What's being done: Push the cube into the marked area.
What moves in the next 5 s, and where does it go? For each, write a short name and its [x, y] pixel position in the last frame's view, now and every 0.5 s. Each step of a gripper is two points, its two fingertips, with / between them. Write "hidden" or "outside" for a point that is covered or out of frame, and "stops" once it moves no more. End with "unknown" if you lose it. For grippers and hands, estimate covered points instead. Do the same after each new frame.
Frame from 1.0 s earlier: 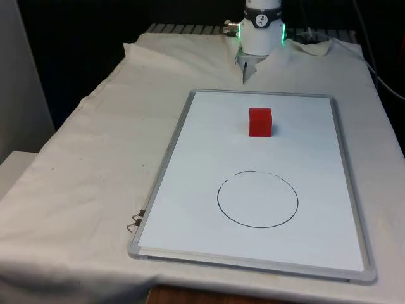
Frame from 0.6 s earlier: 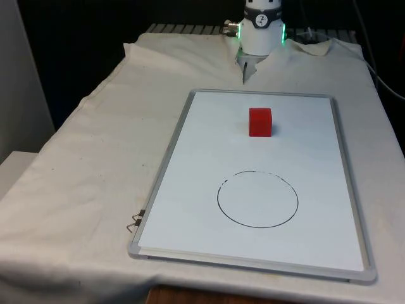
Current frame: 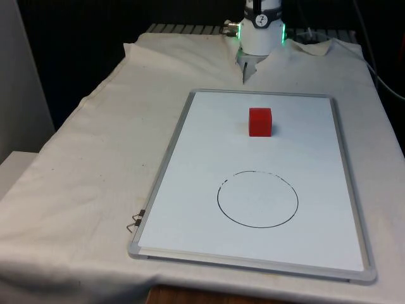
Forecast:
red cube: [260, 122] [260, 122] [260, 122] [260, 122] [260, 122] [260, 122] [261, 126] [259, 129] [254, 139] [250, 148] [247, 154]
black gripper: [255, 13]/[259, 13] [254, 30]/[258, 30] [257, 51]/[261, 51] [263, 75]/[266, 75] [264, 91]/[268, 91] [266, 110]/[269, 110] [269, 124]/[272, 124] [267, 127]/[270, 127] [257, 137]/[260, 137] [245, 146]/[248, 146] [228, 151]/[232, 151]

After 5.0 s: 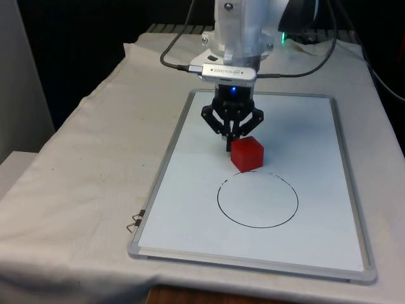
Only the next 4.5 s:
red cube: [247, 154] [248, 157] [249, 158] [256, 164] [264, 171] [271, 175] [277, 182] [278, 184] stops
black gripper: [228, 151]/[232, 151] [230, 151]/[234, 151] [236, 150]/[240, 150] [242, 157]/[246, 157] [248, 164]/[252, 164] [256, 168]/[259, 168] [259, 177]/[263, 177] [246, 177]/[249, 177] [240, 162]/[245, 162] [247, 140]/[251, 140]

